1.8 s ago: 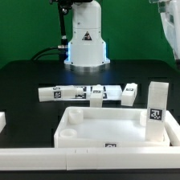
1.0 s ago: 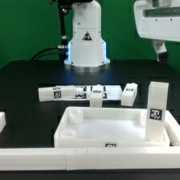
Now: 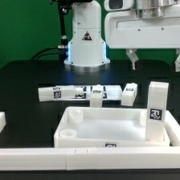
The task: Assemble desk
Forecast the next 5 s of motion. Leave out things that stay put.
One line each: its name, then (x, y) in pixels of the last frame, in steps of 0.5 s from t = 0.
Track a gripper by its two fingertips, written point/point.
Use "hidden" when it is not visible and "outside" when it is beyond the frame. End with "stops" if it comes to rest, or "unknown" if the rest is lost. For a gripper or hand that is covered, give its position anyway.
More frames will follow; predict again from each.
white desk leg: (129, 94) (129, 94) (129, 94) (129, 94) (129, 94) (129, 94) (129, 94) (129, 94) (129, 94) (127, 92) (123, 82)
gripper: (141, 68)/(172, 70) (121, 76)/(150, 77) (117, 80)/(145, 82) (113, 83)/(141, 84) (115, 84)/(140, 86) (117, 87)/(143, 89) (121, 90)/(146, 92) (117, 90)/(141, 92) (115, 92)/(139, 95) (118, 94)/(132, 96) (118, 81)/(128, 83)

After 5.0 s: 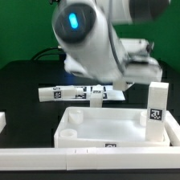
white desk leg: (123, 82) (117, 74) (118, 66) (104, 70) (81, 73) (76, 82) (70, 89) (64, 96) (67, 102) (67, 105) (65, 106)
gripper: (118, 81)/(128, 83) (110, 74)/(122, 74) (109, 59)/(123, 57) (96, 59)/(111, 57) (68, 48)/(84, 49) (69, 64)/(86, 64) (59, 74)/(75, 74) (56, 79)/(72, 79) (59, 86)/(75, 87) (59, 89)/(75, 90) (52, 88)/(85, 89)

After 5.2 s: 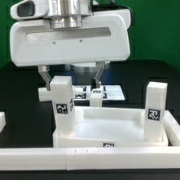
white desk leg: (63, 106) (63, 106) (64, 107) (69, 109) (73, 111) (73, 111) (74, 111) (75, 111) (77, 111) (74, 112) (73, 112)
white desk top: (111, 128) (111, 128) (112, 128) (115, 129) (117, 129) stops
white desk leg: (155, 112) (155, 112) (156, 112) (160, 110) (164, 109) stops
gripper: (55, 89)/(91, 88) (43, 94)/(80, 92) (54, 94)/(69, 94) (60, 93)/(71, 97) (68, 93)/(69, 98) (68, 92)/(72, 99) (64, 91)/(89, 98) (54, 93)/(88, 97) (65, 94)/(77, 97) (65, 94)/(65, 98) (68, 92)/(69, 98)

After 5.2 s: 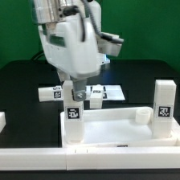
gripper: (67, 90)/(80, 97) (59, 92)/(88, 96) (59, 95)/(83, 97) (63, 96)/(71, 98) (67, 95)/(65, 99) (66, 94)/(84, 99) (59, 96)/(93, 97) (57, 97)/(93, 97) (66, 96)/(76, 99) (69, 96)/(70, 100) (72, 97)/(61, 101)

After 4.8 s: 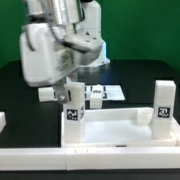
white desk leg: (163, 110) (165, 111) (165, 111) (165, 111) (165, 111) (166, 112) stops
gripper: (71, 95)/(66, 100) (75, 96)/(62, 102) (81, 96)/(79, 104) (64, 95)/(86, 101) (67, 97)/(84, 102) (77, 97)/(74, 102) (81, 97)/(74, 102) (77, 94)/(84, 104) (61, 97)/(89, 102) (67, 99)/(80, 101) (71, 96)/(73, 101)

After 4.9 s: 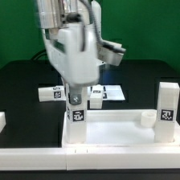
white desk leg: (76, 114) (75, 114) (75, 114) (75, 114) (75, 114) (75, 114) (75, 114) (75, 114) (75, 114) (75, 114) (72, 112)
white desk leg: (167, 112) (168, 113) (167, 113) (167, 113) (167, 113) (167, 113) (167, 113) (167, 113) (167, 113) (167, 113) (163, 113)
gripper: (71, 96)/(74, 101) (73, 97)/(71, 102) (75, 97)/(67, 104) (94, 71)/(83, 80) (101, 71)/(96, 80) (111, 73)/(109, 82) (108, 85)/(106, 94) (113, 92)/(112, 103) (113, 101)/(113, 112) (116, 112)/(116, 124) (116, 116)/(116, 120)

